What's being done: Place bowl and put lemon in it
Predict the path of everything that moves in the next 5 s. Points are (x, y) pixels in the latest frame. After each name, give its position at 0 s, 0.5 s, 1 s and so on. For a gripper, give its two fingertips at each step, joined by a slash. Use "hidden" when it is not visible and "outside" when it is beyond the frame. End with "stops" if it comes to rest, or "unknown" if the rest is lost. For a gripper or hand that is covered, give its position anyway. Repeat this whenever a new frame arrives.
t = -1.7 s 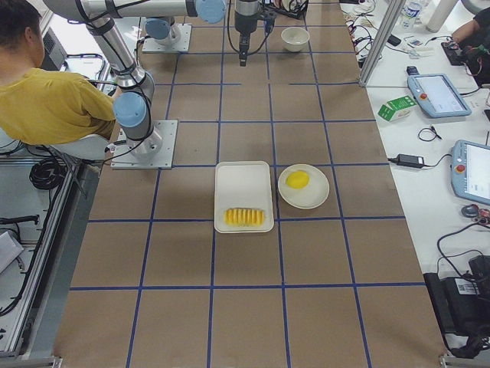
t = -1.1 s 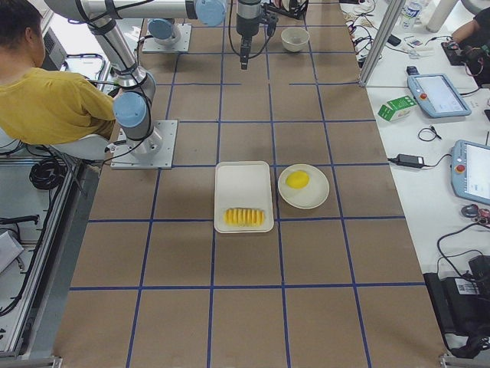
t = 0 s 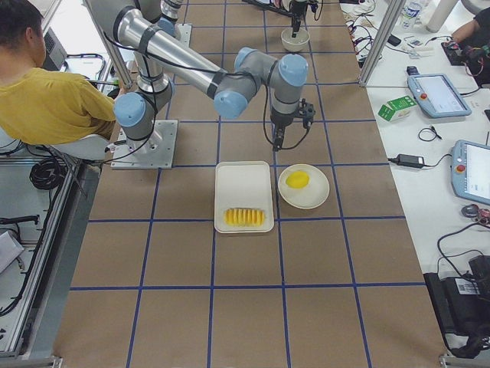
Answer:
white bowl: (295, 39) (295, 39) (295, 39) (291, 45) (283, 58) (276, 70) (275, 72) stops
yellow lemon: (297, 179) (297, 179) (297, 179) (297, 179) (297, 179) (297, 179) (297, 178) (296, 176) (296, 173) (296, 171) (294, 150)
left gripper: (276, 151)/(276, 143) (287, 165)/(285, 156) (297, 178)/(294, 168) (302, 186)/(299, 175) (304, 188)/(300, 176) (305, 189)/(301, 177) (304, 187)/(300, 175) (303, 184)/(299, 173) (302, 182)/(298, 171) (301, 180)/(298, 168) (299, 159)/(297, 148)
right gripper: (294, 37)/(295, 31) (294, 36)/(294, 31) (293, 34)/(294, 30) (289, 40)/(290, 36) (282, 52)/(282, 48) (274, 64)/(275, 60) (275, 60)/(275, 55) (276, 56)/(276, 51) outside outside outside

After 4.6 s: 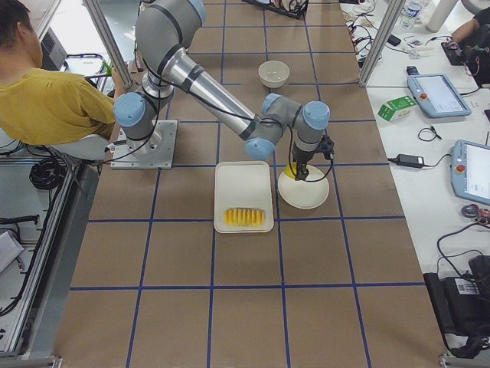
yellow lemon: (296, 170) (294, 147) (290, 111) (287, 75) (283, 70) (280, 68) (277, 68) (276, 71) (275, 74) stops
left gripper: (301, 179)/(298, 168) (299, 155)/(296, 144) (293, 120)/(291, 110) (286, 84)/(286, 74) (283, 79)/(283, 69) (280, 76)/(280, 67) (278, 76)/(278, 67) (277, 78)/(277, 70) (276, 80)/(277, 71) (276, 78)/(277, 69) (276, 74)/(277, 66)

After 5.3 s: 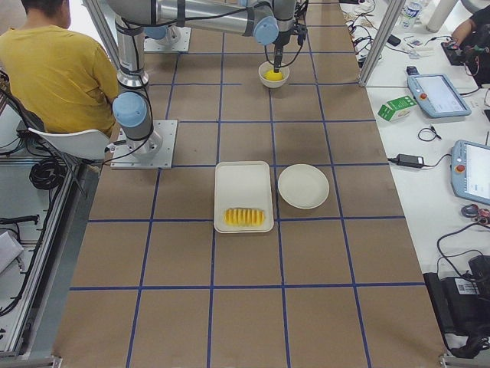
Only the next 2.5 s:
left gripper: (276, 72)/(276, 64) (270, 71)/(270, 64) (263, 71)/(264, 63) (257, 70)/(258, 63) stops

